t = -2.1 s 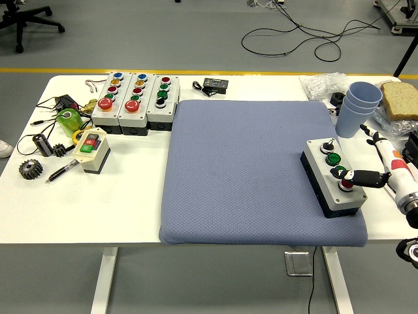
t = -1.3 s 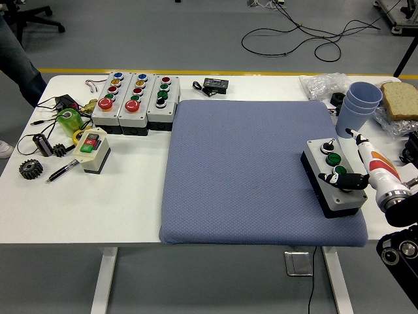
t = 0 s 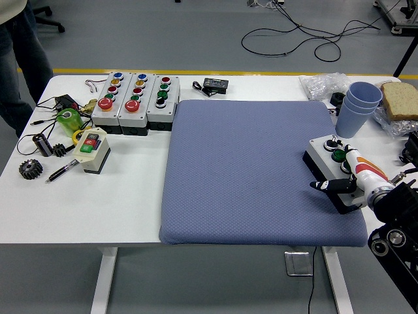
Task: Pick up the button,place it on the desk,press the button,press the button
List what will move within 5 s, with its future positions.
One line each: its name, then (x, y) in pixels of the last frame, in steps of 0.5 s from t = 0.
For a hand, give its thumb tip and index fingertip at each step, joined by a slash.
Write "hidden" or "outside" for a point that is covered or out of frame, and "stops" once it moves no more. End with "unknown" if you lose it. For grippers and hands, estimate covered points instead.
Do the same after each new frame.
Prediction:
grey four-button control box: (336, 174) (338, 174) (338, 174) (337, 170) (310, 154) (255, 177) (254, 179) (256, 183) stops
five-fingered robot hand: (311, 184)/(338, 141) (319, 181)/(347, 140) (321, 188)/(347, 146) (323, 185)/(343, 143) (300, 173)/(306, 125) (257, 198)/(232, 152) (254, 201)/(233, 155) (256, 203)/(236, 159) (262, 189)/(245, 143) (276, 154)/(270, 99) (281, 181)/(280, 150)

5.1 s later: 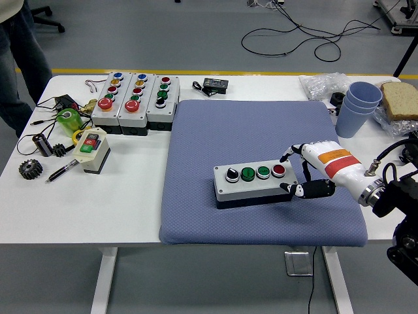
five-fingered robot hand: (281, 186)/(281, 160) (279, 191)/(280, 166) (280, 198)/(281, 171) (277, 193)/(278, 165) (269, 191)/(270, 164) (264, 197)/(265, 169) (262, 201)/(263, 172) (273, 163)/(275, 134) (306, 131)/(308, 112) (344, 120)/(340, 113) (364, 118)/(355, 117)

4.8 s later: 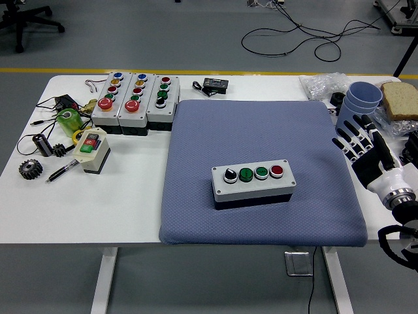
five-fingered robot hand: (364, 117)/(355, 117) (364, 119)/(356, 118) (368, 121)/(359, 118) (377, 119)/(368, 113) (377, 120)/(368, 115) stops

